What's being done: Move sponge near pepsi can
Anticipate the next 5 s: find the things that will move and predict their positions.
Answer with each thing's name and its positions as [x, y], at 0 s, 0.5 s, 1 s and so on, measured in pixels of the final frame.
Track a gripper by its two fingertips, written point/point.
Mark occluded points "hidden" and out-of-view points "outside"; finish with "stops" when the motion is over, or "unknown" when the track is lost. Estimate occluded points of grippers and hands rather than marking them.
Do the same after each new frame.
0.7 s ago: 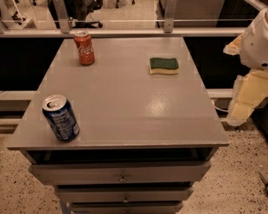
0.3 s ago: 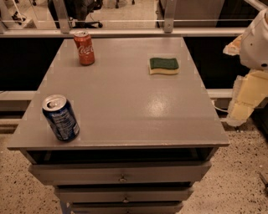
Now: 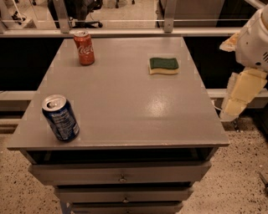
green and yellow sponge: [164, 66] [164, 66] [164, 66] [164, 66] [164, 66] [164, 66] [164, 66] [165, 63] [166, 61] [164, 63] [156, 76]
robot gripper: [225, 119]/[221, 47] [206, 97]/[210, 38] [189, 85]/[199, 35] [173, 77]/[187, 36] [158, 70]/[175, 37] [156, 74]/[172, 43] [157, 77]/[172, 49] [159, 73]/[171, 50] [162, 69]/[169, 52] [161, 71]/[166, 56] [156, 84]/[157, 67]

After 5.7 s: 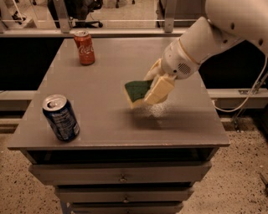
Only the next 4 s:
green and yellow sponge: [145, 93] [129, 111] [116, 121] [107, 122] [100, 125] [93, 124] [90, 121] stops
blue pepsi can: [61, 118] [61, 118] [61, 118] [61, 118] [61, 118] [55, 118] stops
robot gripper: [148, 102]/[145, 81] [133, 121]/[129, 97] [119, 131]/[115, 106] [110, 132]/[107, 107] [103, 135]/[100, 110] [96, 133]/[94, 109] [92, 131]/[91, 104] [98, 135]/[100, 87] [111, 123]/[113, 68]

